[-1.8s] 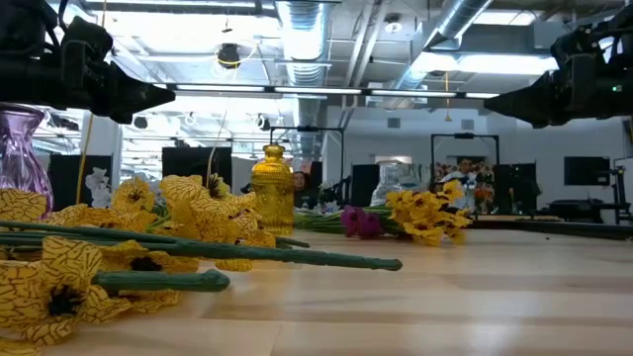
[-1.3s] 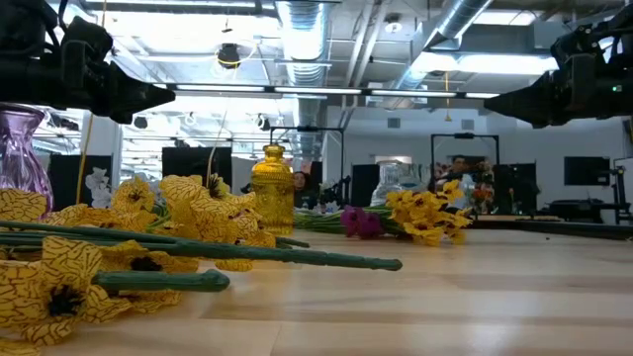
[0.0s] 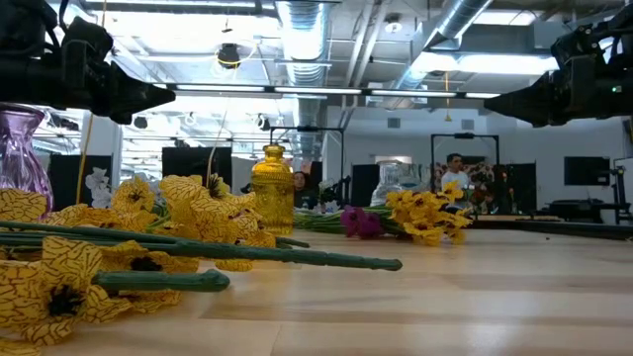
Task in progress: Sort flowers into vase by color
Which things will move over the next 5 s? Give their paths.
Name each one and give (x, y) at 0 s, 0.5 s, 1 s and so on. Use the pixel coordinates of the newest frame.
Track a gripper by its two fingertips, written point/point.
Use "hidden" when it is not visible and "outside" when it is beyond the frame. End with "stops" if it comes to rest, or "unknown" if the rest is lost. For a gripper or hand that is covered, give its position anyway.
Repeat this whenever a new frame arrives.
white flower bunch: (127, 203) (127, 203) (127, 203) (127, 203) (127, 203) (127, 203) (128, 203) (135, 203) (143, 203) (148, 203) (153, 203)
yellow patterned flower bunch: (163, 214) (163, 214) (163, 214) (163, 214) (163, 214) (163, 214) (163, 214) (163, 214) (156, 213) (136, 210) (134, 210)
robot's left gripper: (174, 99)/(174, 99) (175, 105)/(175, 98) (180, 95)/(183, 81) (167, 108)/(180, 88) (143, 145)/(173, 129) (136, 179)/(171, 170) (151, 206)/(186, 199) (158, 218)/(192, 211) (170, 215)/(180, 213) stops

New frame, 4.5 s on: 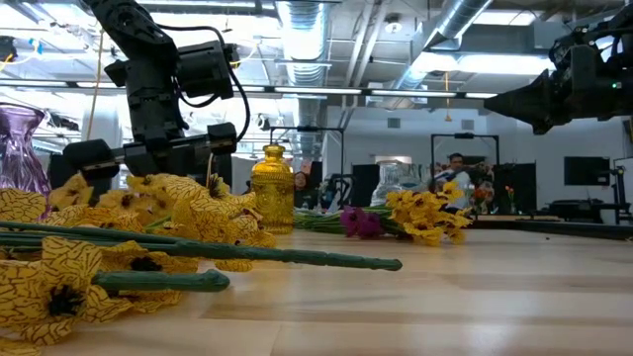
white flower bunch: (148, 203) (153, 203) (154, 203) (154, 203) (154, 203) (154, 203) (160, 201) (178, 183) (189, 154) (193, 118) (210, 85)
robot's left gripper: (173, 213)/(174, 213) (169, 214)/(178, 211) (165, 215)/(181, 210) (164, 204)/(175, 201) (165, 208)/(176, 205) (165, 211)/(176, 208) (173, 206)/(173, 206) (188, 163)/(188, 163) (184, 125)/(184, 125) (181, 88)/(181, 88) (211, 44)/(211, 44)
robot's right gripper: (483, 108)/(483, 109) (483, 108)/(483, 109) (483, 108)/(483, 109) (483, 108)/(483, 109) (483, 108)/(483, 109) (483, 108)/(483, 109) (484, 108)/(483, 109) (483, 108)/(483, 109) (484, 99)/(483, 101) (486, 78)/(484, 86) (489, 33)/(479, 58)

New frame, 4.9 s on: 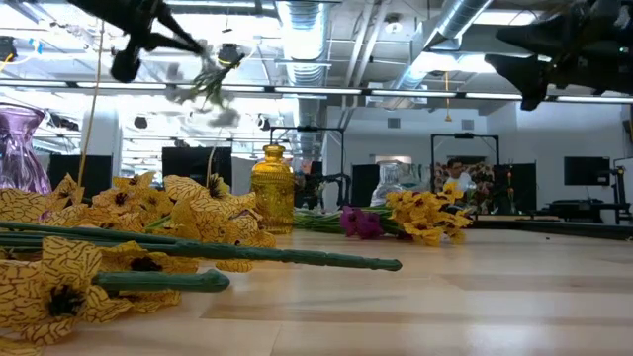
white flower bunch: (204, 87) (236, 74) (267, 58) (275, 50) (275, 49) (276, 47) (280, 42) (283, 42) (308, 37) (349, 32) (366, 55)
robot's left gripper: (204, 51)/(204, 51) (234, 46)/(234, 46) (262, 35)/(262, 35) (271, 28)/(271, 28) (272, 22)/(272, 22) (272, 22)/(272, 22) (272, 22)/(272, 22) (272, 21)/(273, 14) (273, 13)/outside (272, 14)/outside (271, 26)/(274, 11)
robot's right gripper: (493, 35)/(482, 59) (448, 37)/(443, 62) (373, 28)/(373, 53) (318, 36)/(319, 61) (282, 48)/(284, 72) (273, 33)/(273, 59) (273, 41)/(273, 52) (277, 54)/(277, 55) (305, 63)/(305, 64) (353, 42)/(354, 43) (369, 78)/(369, 78)

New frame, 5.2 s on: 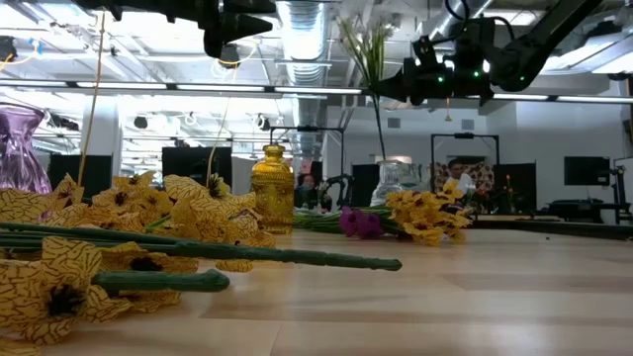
white flower bunch: (370, 67) (366, 81) (359, 106) (356, 120) (356, 122) (359, 127) stops
robot's left gripper: (271, 26)/(274, 11) (271, 27)/(274, 12) (271, 28)/(274, 13) (271, 30)/(274, 15) (271, 30)/(274, 15) (271, 31)/(274, 17) (270, 32)/(274, 17) (266, 51)/(270, 34) (233, 107)/(242, 91) (213, 158)/(227, 141) (195, 208)/(217, 194)
robot's right gripper: (369, 86)/(369, 87) (370, 104)/(371, 104) (361, 128)/(362, 128) (359, 133)/(360, 134) (362, 138)/(363, 138) (361, 143)/(366, 144) (380, 142)/(385, 145) (401, 118)/(406, 123) (408, 119)/(413, 124) (409, 121)/(414, 126) (404, 117)/(408, 123)

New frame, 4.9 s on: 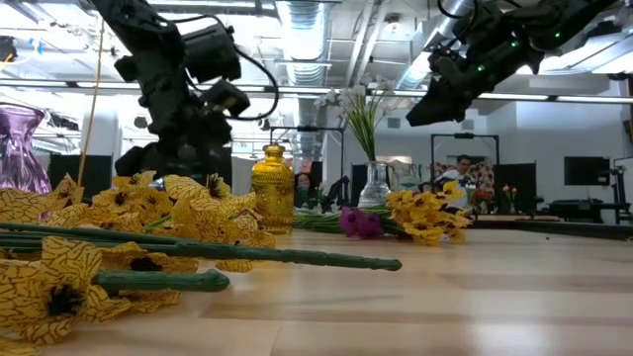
purple flower bunch: hidden hidden hidden hidden (232, 203) (232, 186) (235, 150) (221, 94) (197, 45) (170, 15) (130, 2)
robot's left gripper: (197, 199)/(217, 184) (202, 233)/(225, 221) (203, 238)/(224, 227) (203, 237)/(208, 235) (205, 231)/(207, 231) (209, 204)/(210, 203) (221, 161)/(222, 160) (208, 105)/(209, 104) (174, 63)/(174, 62) (157, 28)/(157, 26) (127, 3)/(126, 2)
robot's right gripper: (405, 118)/(409, 124) (401, 113)/(403, 120) (398, 109)/(399, 117) (399, 110)/(400, 118) (400, 110)/(400, 118) (400, 110)/(400, 118) (400, 110)/(400, 118) (399, 110)/(400, 118) (398, 107)/(399, 116) (397, 102)/(396, 112) (395, 96)/(393, 107)

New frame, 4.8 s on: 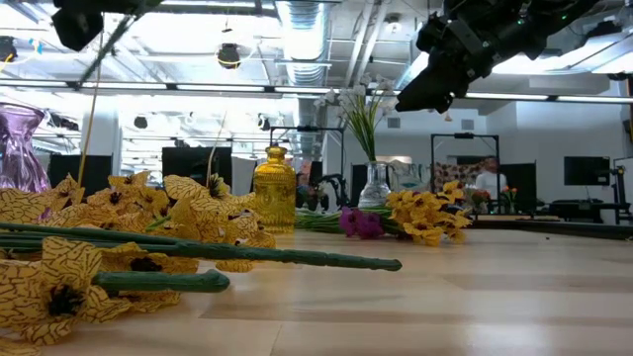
purple flower bunch: (148, 2) (102, 2) (88, 10) (105, 23) (101, 34) (90, 36) (81, 37) (62, 34) (49, 36) (51, 47) (51, 47)
purple glass vase: (15, 173) (15, 173) (15, 173) (20, 174) (8, 174) (2, 174) stops
robot's left gripper: (141, 8)/(141, 7) outside (104, 0)/outside (101, 40)/(101, 40) (81, 51)/(80, 50) (65, 54)/(63, 53) (71, 59)/(59, 50) (56, 56)/(35, 39) (36, 66)/(14, 49) (34, 43)/(12, 22) (66, 35)/(52, 14)

